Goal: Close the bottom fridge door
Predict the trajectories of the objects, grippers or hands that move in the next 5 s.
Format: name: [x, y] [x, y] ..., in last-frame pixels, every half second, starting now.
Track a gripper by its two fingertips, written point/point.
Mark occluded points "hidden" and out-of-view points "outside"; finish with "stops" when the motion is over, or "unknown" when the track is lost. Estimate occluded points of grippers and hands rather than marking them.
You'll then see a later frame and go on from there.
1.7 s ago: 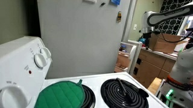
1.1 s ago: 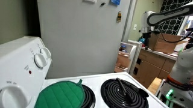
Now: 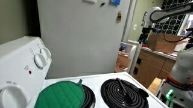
gripper: [143, 42]/[140, 44] [144, 39]/[140, 40] [144, 38]/[140, 39] [142, 38]/[138, 38] [137, 39]/[133, 38] [136, 40]/[131, 40] [135, 41]/[131, 41] [135, 43]/[131, 42] [134, 44]/[133, 41] [134, 42]/[135, 38] [135, 42]/[135, 38]

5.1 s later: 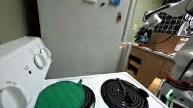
gripper: [135, 42]/[135, 38] [133, 43]/[135, 38] [131, 44]/[134, 38] [127, 49]/[129, 43] [124, 51]/[126, 44] [120, 51]/[121, 44] [117, 51]/[118, 45] [116, 51]/[117, 44] [120, 49]/[120, 43] [128, 48]/[128, 43] [134, 46]/[134, 42]

